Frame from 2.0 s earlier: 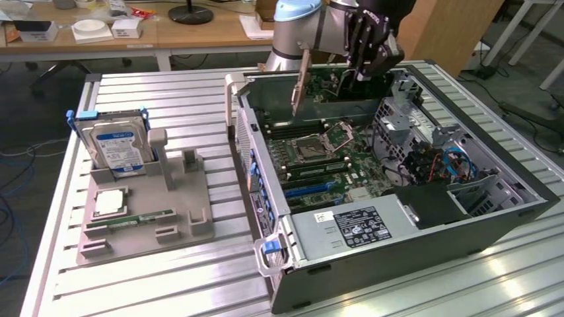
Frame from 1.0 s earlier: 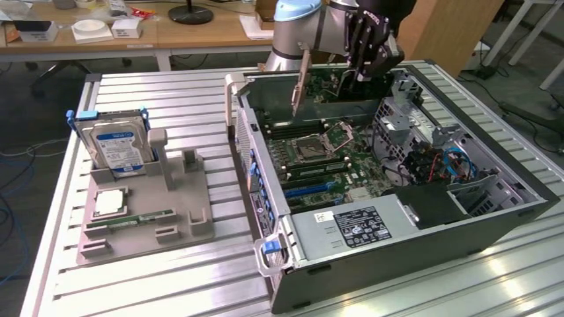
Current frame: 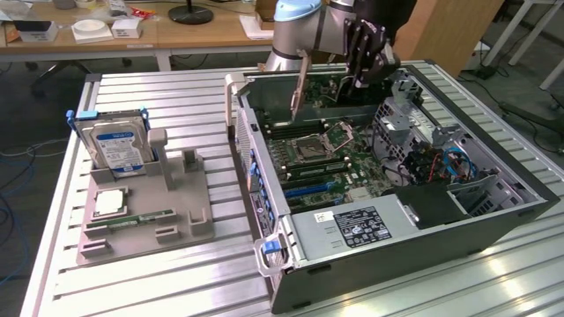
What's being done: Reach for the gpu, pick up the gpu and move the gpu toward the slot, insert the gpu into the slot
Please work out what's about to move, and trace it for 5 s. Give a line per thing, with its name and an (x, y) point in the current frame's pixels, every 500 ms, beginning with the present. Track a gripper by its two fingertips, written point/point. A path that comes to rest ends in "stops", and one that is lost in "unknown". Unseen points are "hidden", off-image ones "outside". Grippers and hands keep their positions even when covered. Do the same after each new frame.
graphics card: (341, 91) (342, 95) (342, 99) (341, 104) (339, 109) (337, 114) (336, 117) (331, 122) (332, 125) (332, 129) (329, 133)
gripper: (348, 91)/(352, 98) (347, 95)/(351, 102) (348, 98)/(352, 105) (348, 103)/(352, 110) (346, 108)/(349, 115) (344, 112)/(348, 119) (343, 116)/(346, 122) (339, 120)/(342, 126) (339, 123)/(343, 129) (340, 126)/(343, 132) (337, 129)/(341, 136)

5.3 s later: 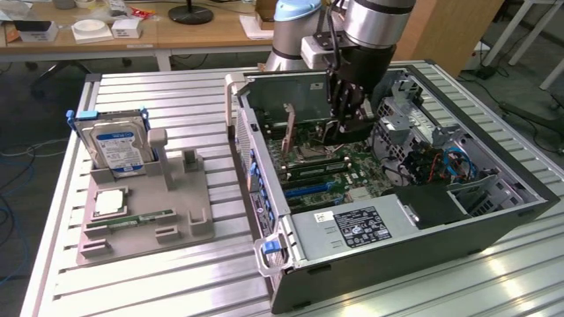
graphics card: (327, 136) (327, 140) (327, 144) (324, 149) (321, 153) (318, 158) (317, 161) (315, 164) (313, 167) (312, 170) (311, 171)
gripper: (334, 132)/(338, 139) (334, 136)/(338, 143) (335, 141)/(339, 148) (329, 146)/(333, 153) (328, 149)/(332, 156) (324, 153)/(327, 160) (324, 157)/(327, 164) (322, 161)/(325, 168) (320, 164)/(324, 171) (319, 167)/(322, 174) (318, 168)/(321, 175)

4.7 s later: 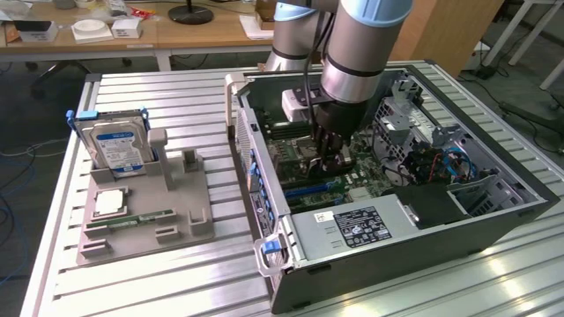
gripper: (318, 167)/(322, 174) (318, 169)/(321, 176) (317, 170)/(320, 177) (317, 171)/(320, 178) (316, 172)/(319, 179) (315, 174)/(318, 181) (314, 175)/(317, 182) stops

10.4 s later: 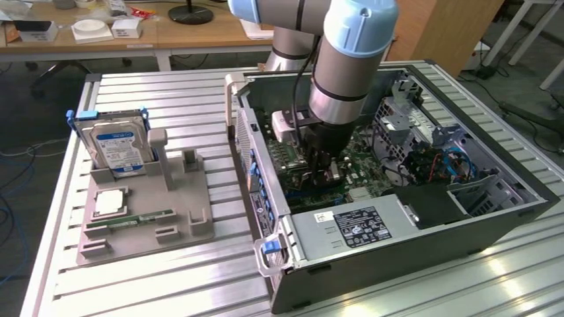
gripper: (309, 181)/(312, 188) (309, 182)/(312, 189) (308, 182)/(311, 190) (308, 182)/(311, 189) (308, 182)/(311, 190) (308, 180)/(312, 190) (309, 177)/(313, 187) (311, 171)/(315, 181) (313, 166)/(317, 176) (313, 168)/(316, 175) (315, 171)/(315, 171)

